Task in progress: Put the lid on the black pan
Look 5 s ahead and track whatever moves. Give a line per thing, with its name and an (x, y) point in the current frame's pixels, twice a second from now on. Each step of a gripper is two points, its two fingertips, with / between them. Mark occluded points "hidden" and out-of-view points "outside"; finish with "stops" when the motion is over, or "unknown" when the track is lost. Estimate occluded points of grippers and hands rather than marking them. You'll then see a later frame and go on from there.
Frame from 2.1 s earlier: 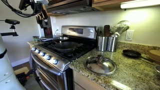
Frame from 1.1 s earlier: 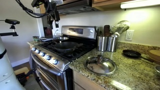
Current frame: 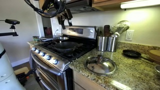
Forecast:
gripper: (71, 26)/(65, 29) (86, 30)/(80, 31) (95, 41)/(90, 39) (96, 41)/(90, 39) (107, 45)/(100, 43) (107, 53)/(101, 49) (105, 55)/(100, 51) (103, 58)/(98, 54) (103, 59)/(99, 55) (103, 62)/(99, 58) (102, 60)/(100, 58)

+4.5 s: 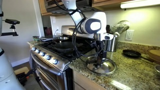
steel lid with knob: (100, 65) (100, 64) (102, 63) (103, 52) (97, 40) (88, 38) (79, 39) (70, 39) (65, 41) (65, 43) (65, 45)
gripper: (103, 61)/(99, 58) (102, 60)/(100, 58) (103, 59)/(100, 57) (104, 48)/(101, 47) (100, 35)/(96, 35) (90, 31)/(87, 31) (79, 33)/(76, 33) (72, 35)/(69, 35) (67, 37)/(64, 37) (68, 40)/(65, 40) (69, 41)/(65, 40)

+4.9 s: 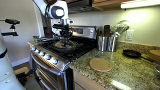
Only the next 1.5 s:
gripper: (68, 41)/(65, 40) (71, 40)/(65, 39) (73, 36)/(66, 36) (72, 28)/(65, 28)

